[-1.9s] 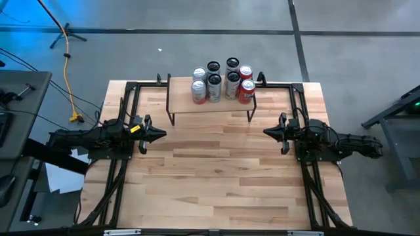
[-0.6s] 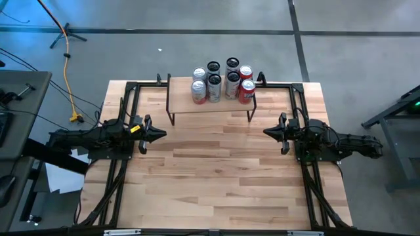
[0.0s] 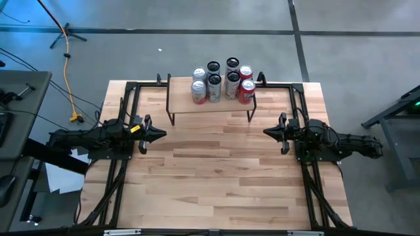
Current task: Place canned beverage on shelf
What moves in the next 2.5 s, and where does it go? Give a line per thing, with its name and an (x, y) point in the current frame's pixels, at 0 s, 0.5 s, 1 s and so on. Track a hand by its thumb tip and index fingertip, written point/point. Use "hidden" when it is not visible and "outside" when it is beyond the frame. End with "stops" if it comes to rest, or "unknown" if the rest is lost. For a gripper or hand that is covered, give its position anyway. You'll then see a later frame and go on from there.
human hand: outside outside (0, 191)/(4, 189) (0, 184)/(6, 179) (1, 178)/(11, 174) (1, 180)/(12, 176)

